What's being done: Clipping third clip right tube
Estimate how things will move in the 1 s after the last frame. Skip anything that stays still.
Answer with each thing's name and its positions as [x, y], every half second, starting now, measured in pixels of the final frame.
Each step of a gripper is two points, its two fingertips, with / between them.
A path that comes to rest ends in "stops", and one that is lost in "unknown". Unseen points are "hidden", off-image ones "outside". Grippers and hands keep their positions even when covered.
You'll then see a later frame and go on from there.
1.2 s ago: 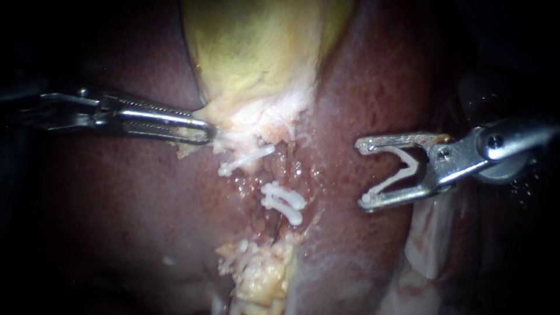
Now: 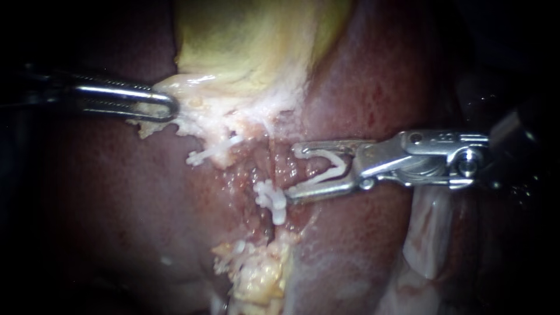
white surgical clip: [319, 170] [290, 173] [269, 177]
right gripper: [295, 150]/[286, 198] [261, 154]/[257, 199] [235, 158]/[235, 204]

